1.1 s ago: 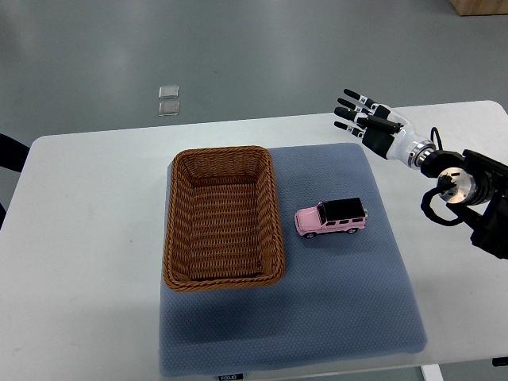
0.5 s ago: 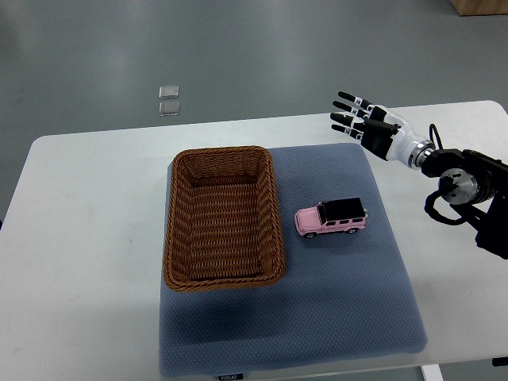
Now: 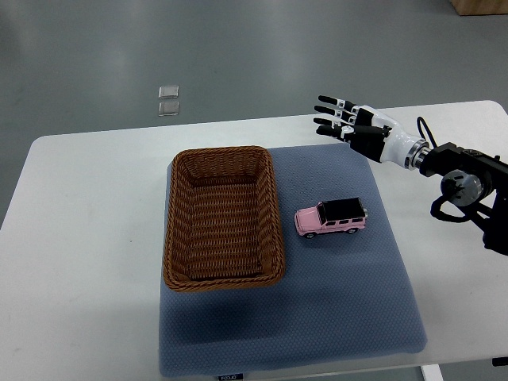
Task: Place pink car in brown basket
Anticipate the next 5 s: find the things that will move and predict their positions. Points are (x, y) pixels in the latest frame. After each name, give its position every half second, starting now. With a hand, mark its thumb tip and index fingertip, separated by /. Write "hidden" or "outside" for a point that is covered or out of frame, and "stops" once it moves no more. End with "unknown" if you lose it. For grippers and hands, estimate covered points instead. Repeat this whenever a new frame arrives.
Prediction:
pink toy car with black roof: (331, 217) (331, 217) (331, 217) (331, 217) (331, 217) (329, 217) (328, 214) (328, 192) (292, 168) (247, 174) (221, 201)
black and white five-fingered robot hand: (343, 131)/(319, 98) (336, 179)/(314, 127) (353, 200)/(311, 154) (352, 227)/(315, 180) (350, 232)/(317, 186) (347, 229)/(320, 196) (344, 227)/(324, 194) (345, 207)/(327, 172) (309, 183)/(291, 147) (268, 186)/(245, 151) (243, 209)/(214, 178)

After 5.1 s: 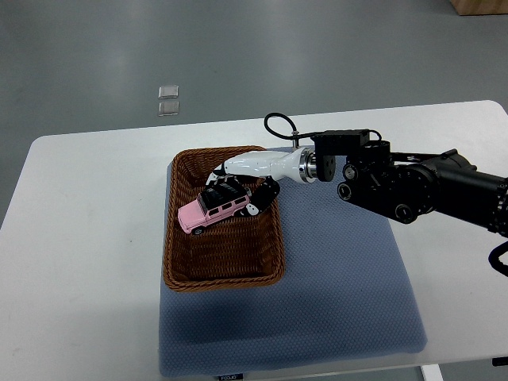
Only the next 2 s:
pink toy car with black roof: (215, 207) (223, 217) stops
black and white five-fingered robot hand: (238, 214)/(208, 183) (246, 196)/(200, 148) (279, 135)/(271, 83) (314, 121)/(304, 81) (349, 106)/(337, 80)

